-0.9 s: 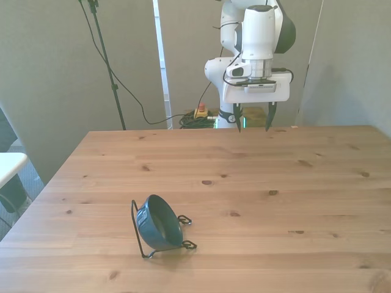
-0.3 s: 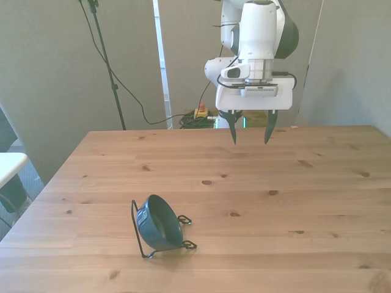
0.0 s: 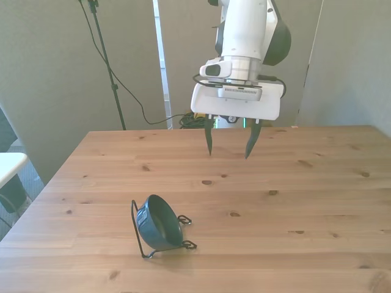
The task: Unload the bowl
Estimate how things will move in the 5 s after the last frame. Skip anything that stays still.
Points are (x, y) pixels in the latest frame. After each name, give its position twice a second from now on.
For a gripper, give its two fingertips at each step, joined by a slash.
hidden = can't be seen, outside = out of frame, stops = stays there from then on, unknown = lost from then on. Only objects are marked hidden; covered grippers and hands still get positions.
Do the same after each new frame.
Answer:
blue bowl: (159, 223) (159, 223) (159, 223) (159, 223) (159, 223) (159, 223) (159, 223) (159, 223) (165, 221) (196, 209) (226, 198)
gripper: (212, 152)/(245, 155) (199, 172)/(234, 181) (162, 185)/(196, 202) (150, 195)/(184, 215) (145, 195)/(178, 215) (143, 197)/(175, 217) (138, 194)/(167, 215) (140, 196)/(156, 209) (142, 201)/(145, 204) (146, 194)/(146, 194) (196, 183)/(197, 183)

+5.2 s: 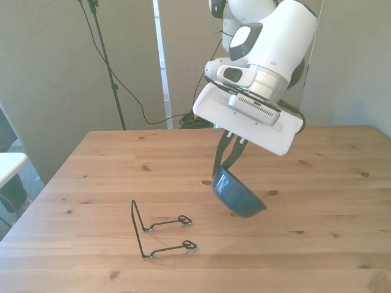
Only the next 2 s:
blue bowl: (238, 193) (243, 176) (245, 182) (248, 192) (248, 192)
gripper: (215, 175)/(215, 175) (218, 165)/(218, 165) (222, 180)/(222, 180) (225, 192)/(225, 192) (221, 192)/(227, 192)

